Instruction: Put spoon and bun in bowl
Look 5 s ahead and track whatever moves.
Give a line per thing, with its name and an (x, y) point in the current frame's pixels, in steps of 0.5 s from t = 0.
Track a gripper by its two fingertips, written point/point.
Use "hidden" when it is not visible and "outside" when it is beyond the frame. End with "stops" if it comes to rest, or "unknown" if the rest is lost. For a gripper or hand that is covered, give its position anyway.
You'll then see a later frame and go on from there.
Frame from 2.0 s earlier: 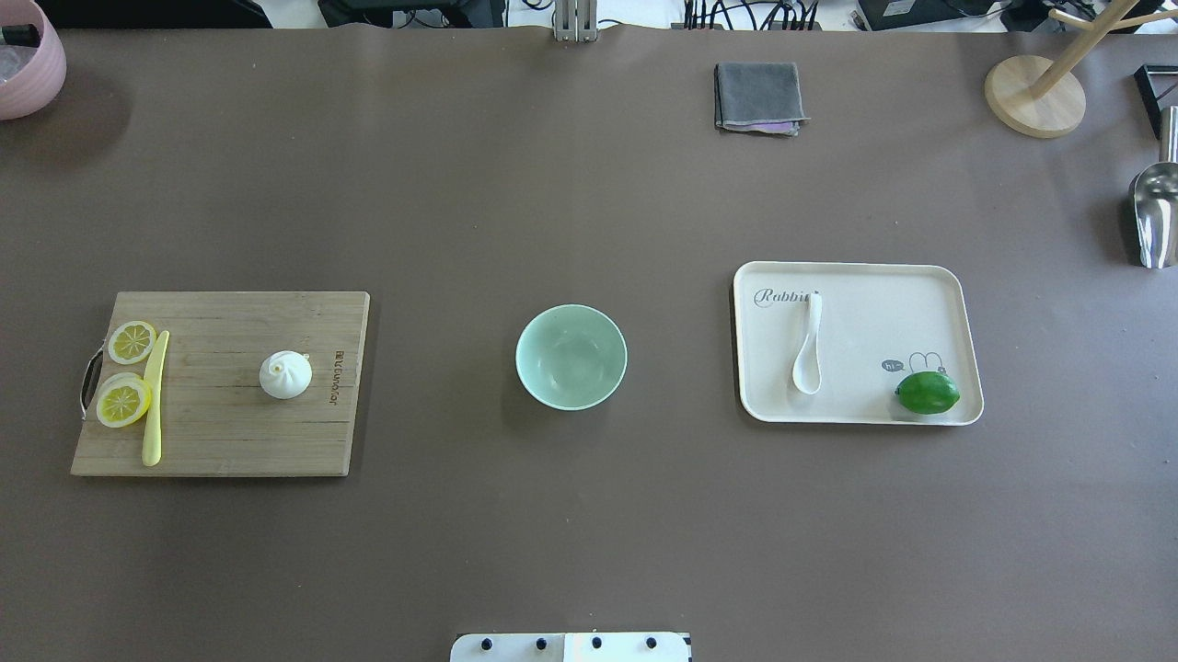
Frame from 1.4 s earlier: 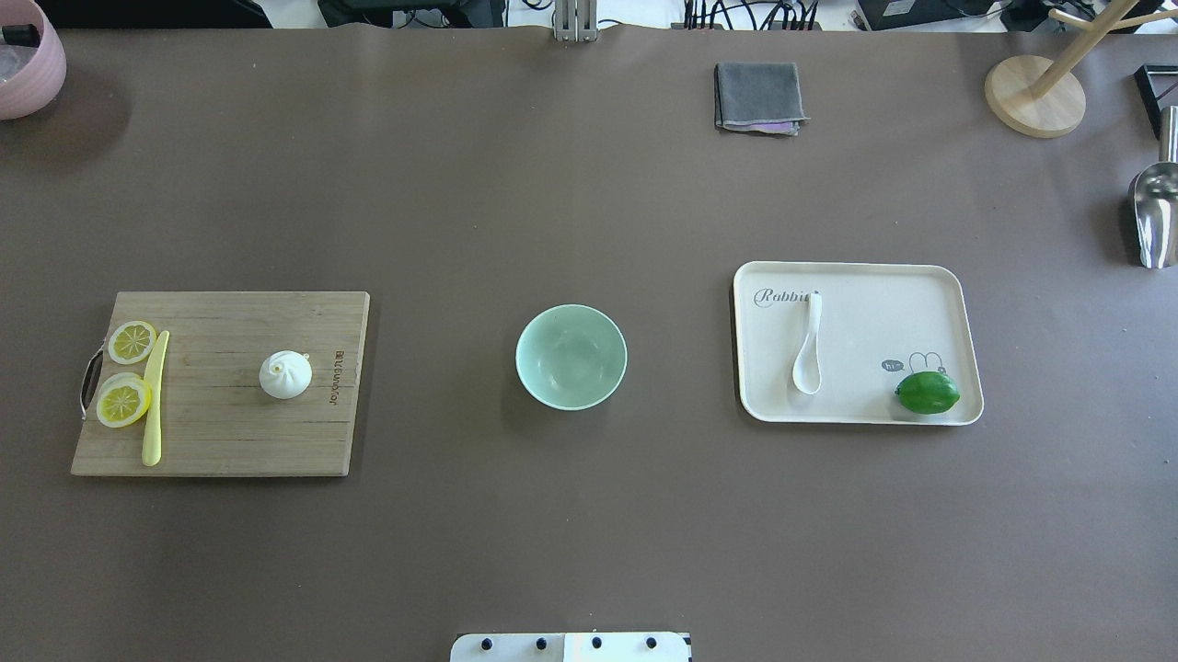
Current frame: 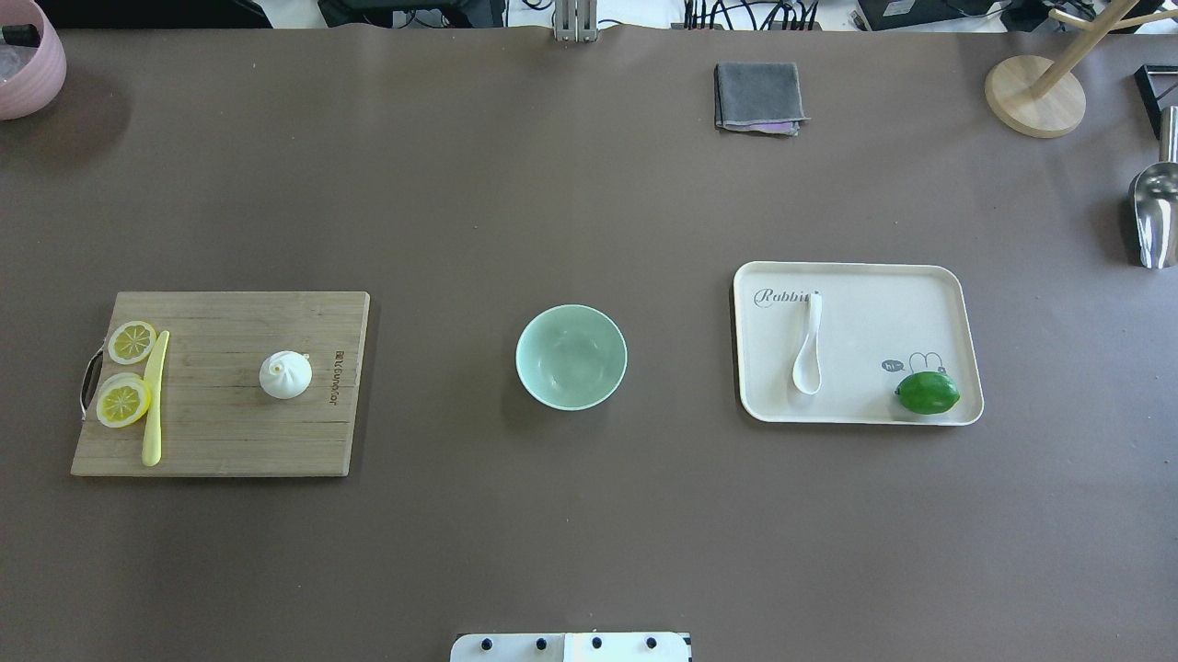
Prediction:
white ceramic spoon: (808, 346) (808, 346) (808, 346) (808, 346) (808, 346) (807, 346) (807, 347) (762, 340) (659, 322) (594, 319) (586, 328)
robot's left gripper: outside outside outside outside outside outside outside outside (50, 239)/(120, 228) (122, 288)/(193, 278) (166, 355)/(236, 350)
robot's right gripper: outside (1176, 266)/outside (1015, 229)/(1077, 232) (867, 235)/(925, 246) (816, 289)/(871, 299) (800, 318)/(850, 328) (802, 331)/(826, 336) (767, 316)/(777, 319) (658, 287)/(670, 292) (593, 280)/(605, 285) (580, 250)/(635, 276)

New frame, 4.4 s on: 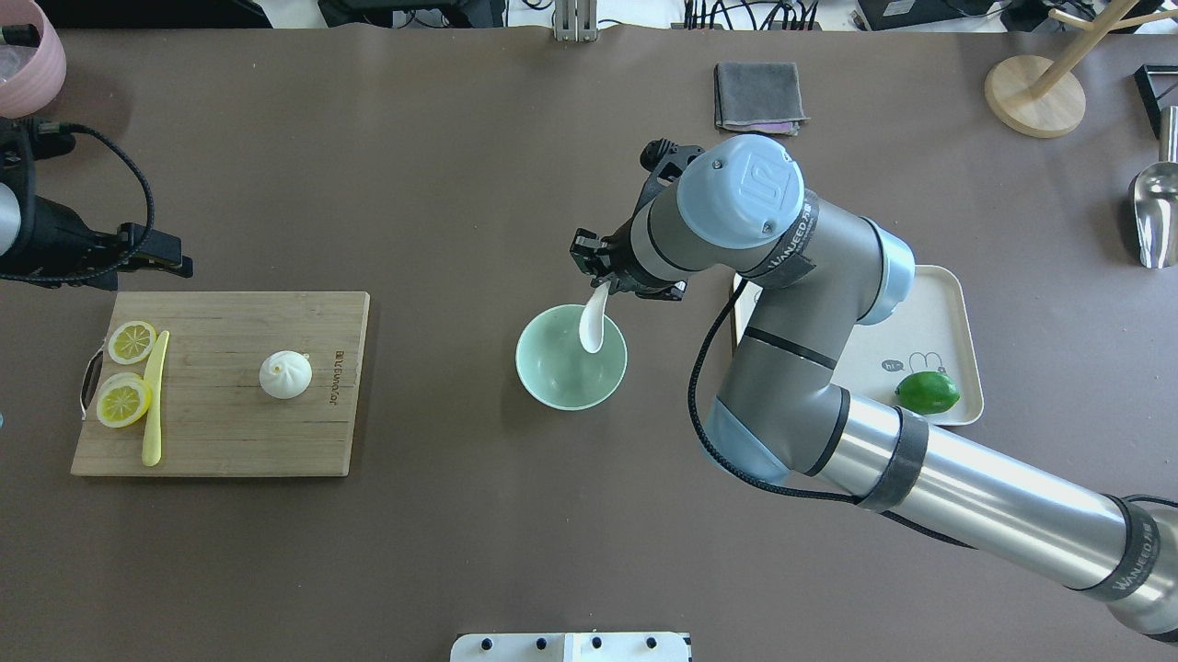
white ceramic spoon: (595, 318) (587, 327) (580, 336) (574, 344) (574, 344) (574, 344) (574, 344) (587, 346) stops
white steamed bun: (283, 375) (283, 375) (283, 375) (286, 374) (301, 365) (425, 327) (528, 331) (562, 375) stops
robot's left gripper: (116, 281)/(187, 270) (159, 350)/(228, 344) (210, 370)/(277, 368) (256, 366)/(315, 366) (287, 355)/(306, 356) (407, 319)/(417, 317) (551, 302)/(559, 299) (489, 311)/(541, 301) (281, 246)/(349, 249) outside/(31, 229) outside
robot's right gripper: (598, 280)/(610, 285) (575, 258)/(623, 279) (639, 237)/(706, 266) (687, 242)/(753, 267) (725, 231)/(791, 254) (751, 216)/(817, 240) (800, 212)/(866, 236) (828, 200)/(895, 226) (992, 196)/(1060, 207) outside outside

